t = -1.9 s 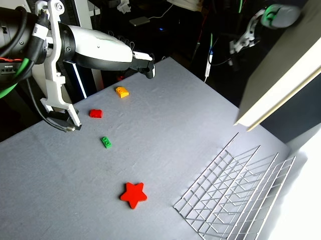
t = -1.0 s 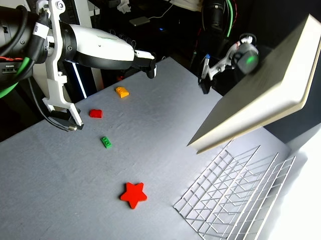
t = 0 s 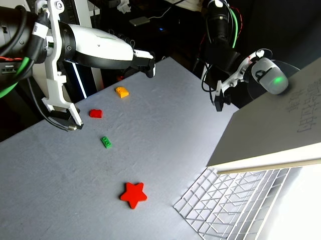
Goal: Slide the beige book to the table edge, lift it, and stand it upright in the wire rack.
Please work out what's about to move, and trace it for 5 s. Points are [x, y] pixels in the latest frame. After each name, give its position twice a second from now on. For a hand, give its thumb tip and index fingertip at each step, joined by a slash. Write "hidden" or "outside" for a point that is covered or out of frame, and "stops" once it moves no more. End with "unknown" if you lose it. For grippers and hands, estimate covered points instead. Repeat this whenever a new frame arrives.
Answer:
beige book: [278, 123] [276, 133] [276, 139] [275, 145] [269, 148] [266, 145] [269, 146] [267, 140] [265, 135] [261, 130] [255, 128]
right robot hand: [282, 90]/[307, 104] [280, 98]/[303, 113] [277, 105]/[301, 119] [274, 113]/[298, 125] [267, 118]/[293, 127] [264, 116]/[290, 125] [259, 119]/[290, 124] [254, 117]/[288, 121] [249, 115]/[287, 118] [243, 113]/[284, 114] [238, 113]/[279, 111]

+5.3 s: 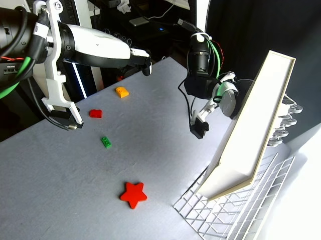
beige book: [248, 128] [238, 130] [238, 140] [217, 141] [238, 141] [250, 140] [257, 136] [264, 139] [264, 145] [260, 145] [256, 143]
white wire rack: [237, 195] [237, 195] [236, 194] [236, 194] [240, 194] [244, 194] [245, 194] [248, 194] [250, 194] [249, 193] [247, 192]
left robot hand: [132, 62]/[147, 73] [133, 62]/[148, 72] [132, 61]/[147, 72] [133, 61]/[148, 71] [133, 60]/[148, 71] [134, 59]/[149, 69] [134, 58]/[149, 68] [134, 58]/[149, 67] [136, 54]/[151, 64] [137, 50]/[152, 59] [138, 46]/[152, 54]
right robot hand: [230, 114]/[273, 111] [223, 116]/[266, 113] [222, 125]/[264, 124] [212, 126]/[248, 126] [224, 127]/[265, 124] [233, 126]/[276, 123] [239, 122]/[284, 117] [245, 124]/[291, 119] [248, 129]/[291, 124] [244, 130]/[286, 125] [239, 129]/[280, 124]

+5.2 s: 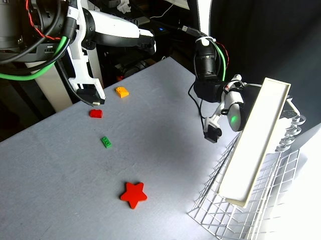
beige book: [254, 143] [255, 146] [249, 157] [246, 152] stops
left robot hand: [138, 44]/[152, 53] [138, 44]/[152, 53] [138, 44]/[152, 53] [139, 45]/[152, 54] [139, 46]/[152, 55] [138, 47]/[152, 56] [138, 48]/[151, 57] [137, 48]/[151, 57] [142, 50]/[156, 61] [139, 58]/[154, 68] [137, 65]/[153, 75]
right robot hand: [237, 128]/[277, 124] [241, 125]/[284, 124] [250, 108]/[303, 127] [252, 102]/[313, 128] [260, 93]/[316, 126] [265, 82]/[315, 121] [273, 61]/[320, 103] [270, 47]/[316, 86] [262, 47]/[305, 78] [264, 37]/[307, 67] [266, 27]/[309, 57]

